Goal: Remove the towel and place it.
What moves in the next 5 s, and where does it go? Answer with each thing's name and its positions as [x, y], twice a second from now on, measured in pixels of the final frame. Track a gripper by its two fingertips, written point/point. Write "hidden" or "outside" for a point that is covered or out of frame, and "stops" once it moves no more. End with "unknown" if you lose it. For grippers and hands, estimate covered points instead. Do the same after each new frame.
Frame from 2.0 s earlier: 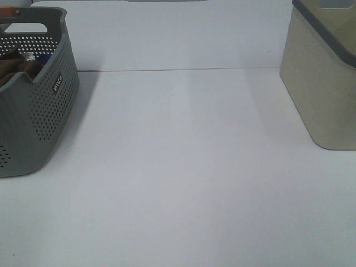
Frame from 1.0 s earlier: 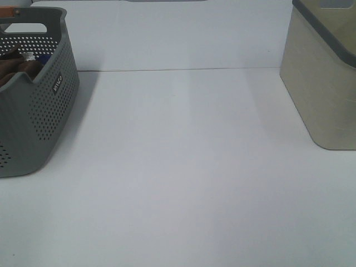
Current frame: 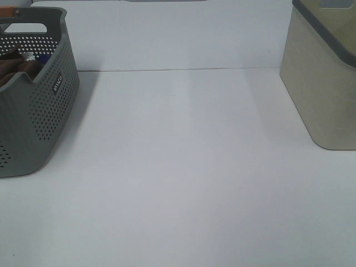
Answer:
left gripper: outside outside outside outside outside outside outside outside [0, 21]/[2, 23] [0, 32]/[13, 35] [1, 44]/[19, 47]

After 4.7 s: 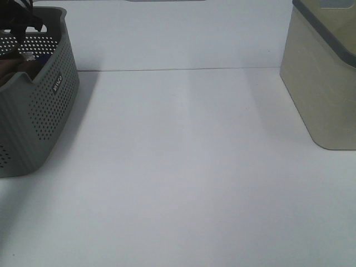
brown towel: [16, 69] [16, 69] [16, 69] [15, 67] [15, 63] [19, 48] [32, 38] [80, 45] [126, 53] [160, 61] [176, 60]
left gripper: [0, 41]/[21, 45] [2, 47]/[17, 49] [5, 53]/[14, 54] [7, 53]/[11, 53] [7, 42]/[12, 42] outside outside outside outside outside outside
right gripper: outside outside outside outside outside outside outside outside outside [308, 156]/[333, 140] [264, 100]/[285, 85]

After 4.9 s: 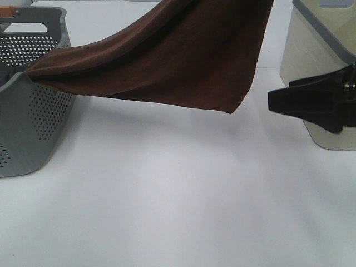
brown towel: [176, 60] [178, 59] [180, 57] [182, 57] [181, 57] [179, 64] [220, 74] [252, 80] [234, 77] [217, 77] [212, 59]
right gripper: [269, 101]/[290, 87] [253, 95]/[273, 81] [237, 89]/[257, 76] [235, 89]/[252, 79] [240, 86]/[247, 82] [246, 86]/[249, 83] outside outside outside outside outside

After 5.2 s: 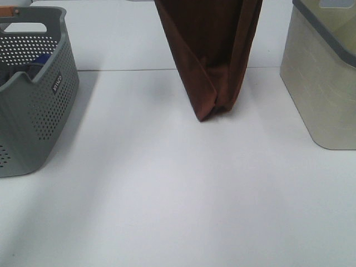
brown towel: [212, 45] [189, 34] [191, 45] [195, 55] [199, 67] [194, 120] [192, 176] [186, 197] [180, 199] [179, 197] [178, 195]
left gripper: outside outside outside outside [95, 48]/[100, 48] [68, 136]/[74, 135] [56, 236]/[63, 235] outside outside outside [58, 139]/[92, 147]

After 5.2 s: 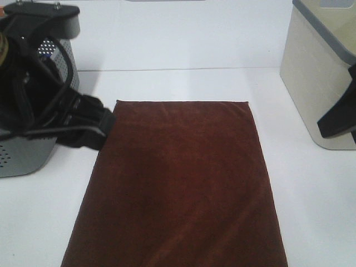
brown towel: [178, 195] [178, 195] [178, 195] [178, 195] [178, 195] [178, 195] [178, 195] [181, 191] [183, 190] [182, 189] [181, 188]
left gripper: [58, 139]/[92, 147] [74, 98]/[111, 107] [102, 82]/[135, 91] [113, 85]/[144, 94] [110, 92]/[139, 101] [109, 92]/[138, 100] [109, 91]/[138, 100] [109, 97]/[138, 105] [108, 103]/[136, 108] [111, 103]/[134, 106] [117, 99]/[132, 101]
right gripper: [321, 131]/[355, 141] [292, 82]/[322, 89] [263, 67]/[290, 71] [247, 82]/[269, 84] [239, 106]/[256, 107] [243, 110]/[253, 110] [247, 113]/[250, 113] [252, 97]/[255, 97] [254, 92]/[258, 92] stops

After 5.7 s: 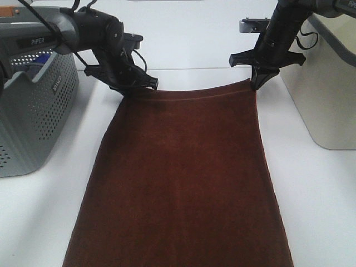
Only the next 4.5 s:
brown towel: [179, 186] [184, 176] [187, 166] [184, 159] [184, 165] [184, 171] stops
left gripper: [126, 94]/[130, 95] [132, 71]/[136, 72] [136, 49]/[140, 50] [133, 48]/[138, 50] [133, 57]/[142, 59] [124, 46]/[140, 48] [114, 27]/[132, 30] outside outside outside
right gripper: [253, 89]/[256, 90] [252, 65]/[256, 66] [251, 43]/[254, 43] [247, 39]/[251, 40] [243, 46]/[253, 47] [239, 41]/[263, 39] [239, 23]/[264, 23] outside outside outside

